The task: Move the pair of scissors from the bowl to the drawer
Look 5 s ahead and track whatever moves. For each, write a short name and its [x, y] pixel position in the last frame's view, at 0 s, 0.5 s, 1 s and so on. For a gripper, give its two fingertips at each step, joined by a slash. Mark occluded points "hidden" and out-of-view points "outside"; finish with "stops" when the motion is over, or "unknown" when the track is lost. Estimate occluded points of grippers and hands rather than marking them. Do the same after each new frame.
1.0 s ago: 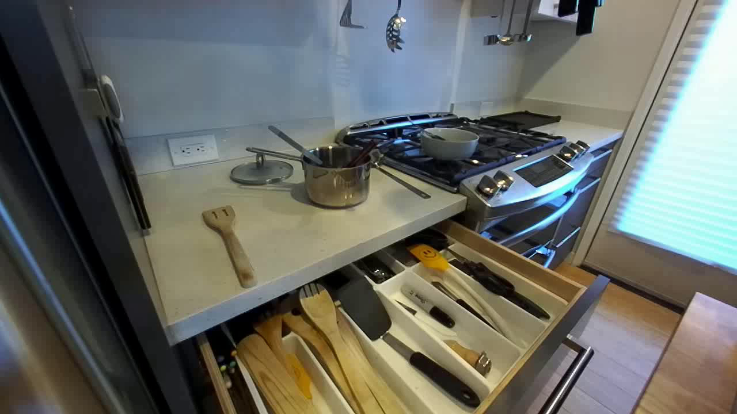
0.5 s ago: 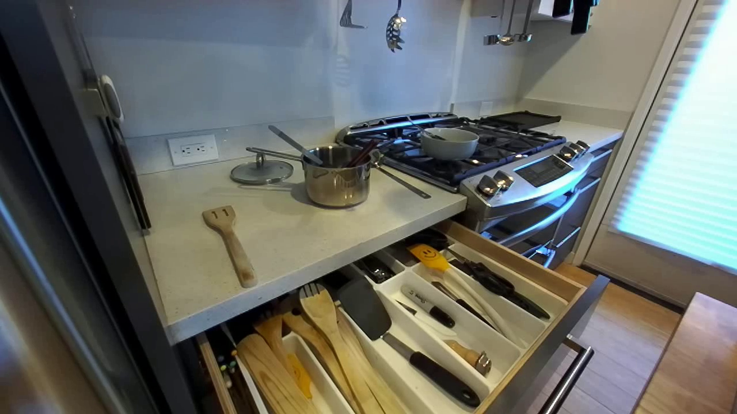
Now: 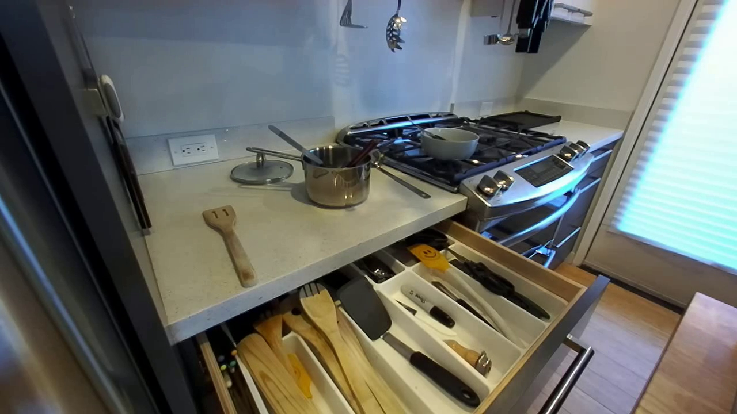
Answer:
red and black handled scissors: [447, 141] [447, 141] [447, 141] [447, 141] [447, 141] [447, 141] [447, 141] [447, 141] [446, 138] [451, 121] [455, 104]
gripper: [533, 53]/[523, 53] [514, 83]/[504, 86] [506, 74]/[496, 79] [490, 104]/[480, 110] [488, 114]/[477, 119] [477, 120]/[468, 126] [463, 136]/[456, 141] [456, 145]/[451, 149] [452, 147]/[447, 151] [449, 147]/[446, 149] [447, 123]/[444, 125]

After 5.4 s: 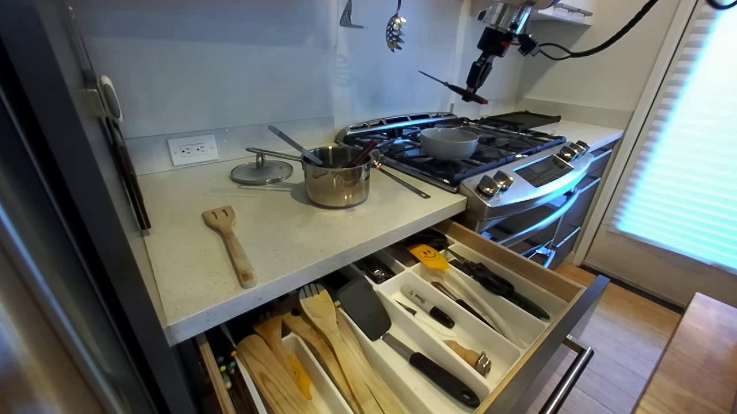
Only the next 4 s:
red and black handled scissors: [458, 90] [471, 102] [484, 115] [499, 142] [526, 223] [541, 263] [508, 262] [486, 269] [486, 272]
gripper: [468, 102]/[466, 102] [493, 106]/[494, 103] [499, 127]/[502, 123] [510, 157]/[515, 152] [542, 234]/[545, 234] [562, 272]/[563, 274] [517, 268]/[515, 274] [495, 272]/[490, 279] [501, 247]/[492, 265]

